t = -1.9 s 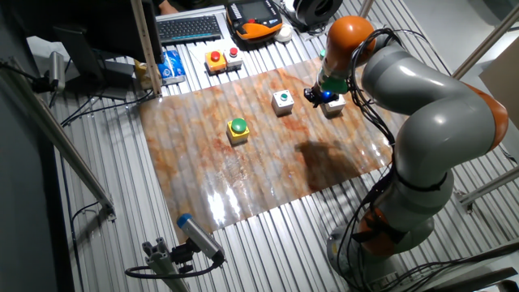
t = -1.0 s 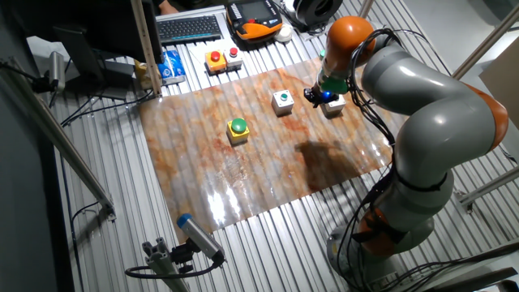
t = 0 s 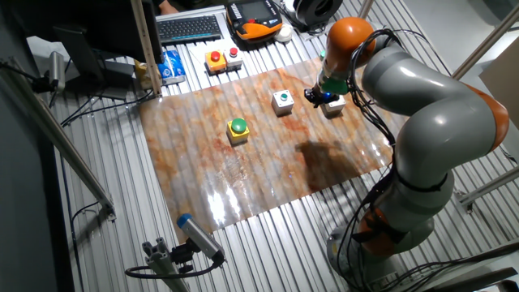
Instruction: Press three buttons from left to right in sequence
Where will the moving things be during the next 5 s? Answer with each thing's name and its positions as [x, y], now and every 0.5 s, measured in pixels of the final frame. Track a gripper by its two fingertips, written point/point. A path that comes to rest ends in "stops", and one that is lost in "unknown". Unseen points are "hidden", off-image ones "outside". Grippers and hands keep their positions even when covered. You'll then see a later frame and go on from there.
gripper: [314, 105]/[314, 105] [319, 103]/[319, 103] [327, 101]/[327, 101] [335, 99]/[335, 99] [337, 99]/[337, 99] stops

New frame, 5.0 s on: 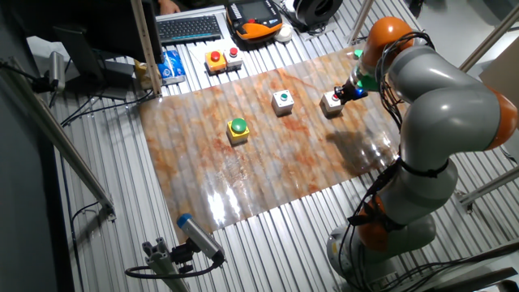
gripper: [340, 102]/[340, 102] [340, 102]/[340, 102] [340, 102]/[340, 102] [341, 102]/[341, 102] [341, 99]/[341, 99] [340, 91]/[340, 91] [339, 87]/[340, 87] [335, 86]/[341, 86] [330, 87]/[341, 87] [325, 86]/[336, 88] [324, 87]/[334, 90]

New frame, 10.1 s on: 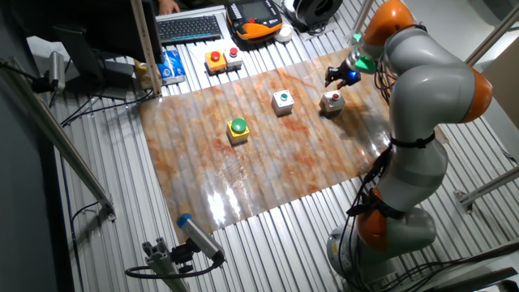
gripper: [325, 85]/[335, 87] [326, 84]/[332, 85] [320, 84]/[321, 85] [309, 87]/[309, 87] [304, 87]/[304, 87] [299, 88]/[299, 88] [295, 91]/[295, 91] [290, 91]/[296, 92] stops

